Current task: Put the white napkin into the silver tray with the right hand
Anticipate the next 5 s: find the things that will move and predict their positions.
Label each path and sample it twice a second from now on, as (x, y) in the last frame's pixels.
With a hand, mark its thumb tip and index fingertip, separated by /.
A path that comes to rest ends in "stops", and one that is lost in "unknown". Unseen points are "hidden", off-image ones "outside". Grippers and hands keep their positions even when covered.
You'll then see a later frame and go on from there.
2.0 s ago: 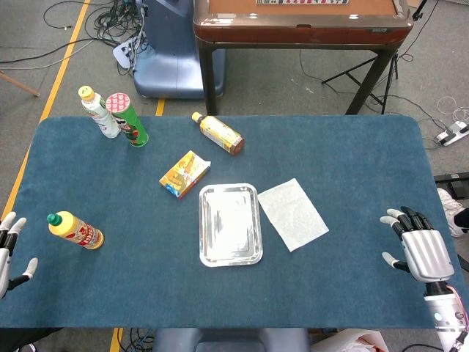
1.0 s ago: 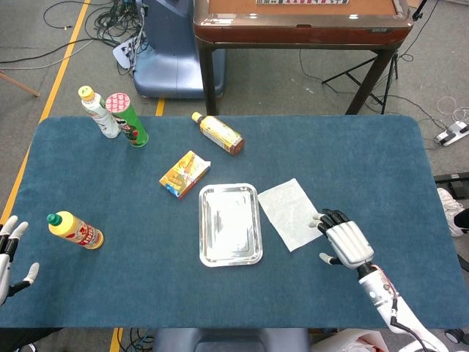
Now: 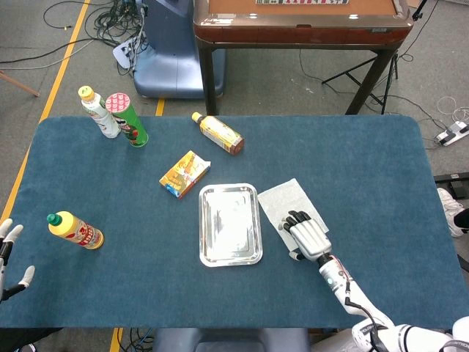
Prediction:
white napkin: (293, 214) (293, 213) (293, 209) (289, 208) (247, 204) (225, 215) (229, 223) (226, 228) stops
right robot hand: (290, 254)/(280, 228) (289, 247)/(284, 230) (289, 235)/(288, 231) (282, 224)/(281, 220) (247, 224)/(245, 220) (231, 236)/(228, 232) (237, 246)/(234, 241) (230, 256)/(227, 245) (225, 257)/(218, 240) (222, 237)/(210, 225) (214, 238)/(199, 225)

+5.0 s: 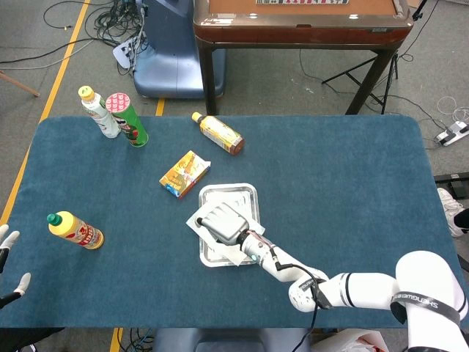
white napkin: (226, 228) (225, 227) (225, 227) (226, 227) (231, 227) (237, 226) (243, 225) stops
left robot hand: (29, 274)/(18, 232) (23, 276)/(11, 234) (24, 276)/(12, 234) (26, 276)/(14, 234) (27, 276)/(16, 234) (28, 275)/(18, 233) (30, 276)/(19, 233) (31, 275)/(21, 233) (34, 275)/(26, 232) (38, 275)/(30, 233) (39, 276)/(30, 233)
right robot hand: (214, 238)/(199, 225) (204, 238)/(188, 230) (199, 241)/(183, 232) (203, 236)/(186, 227) (209, 231)/(193, 220) (216, 226)/(200, 213) (225, 223)/(209, 206) (231, 224)/(213, 207) (270, 231)/(254, 217) (290, 239)/(276, 226) (286, 248)/(272, 235)

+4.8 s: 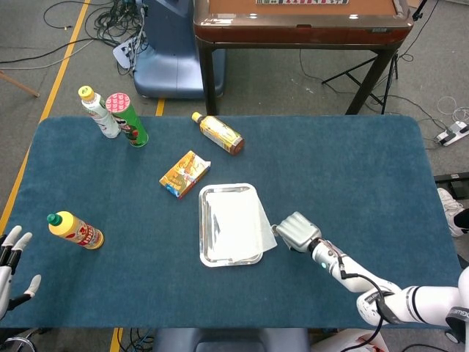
white napkin: (243, 224) (237, 224) (233, 224) stops
left robot hand: (39, 276)/(31, 233) (38, 276)/(29, 234) (36, 276)/(27, 234) (35, 276)/(26, 234) (35, 276)/(26, 234) (35, 277)/(25, 234) (34, 276)/(25, 234) (37, 272)/(29, 230) (45, 267)/(37, 225) (48, 263)/(41, 221) (49, 263)/(41, 221)
right robot hand: (289, 246)/(276, 233) (283, 250)/(267, 237) (277, 251)/(262, 238) (275, 251)/(260, 237) (274, 252)/(259, 237) (273, 254)/(258, 238) (273, 248)/(258, 232) (299, 228)/(284, 213) (354, 215)/(341, 199) (389, 227)/(379, 196) (399, 229)/(390, 194)

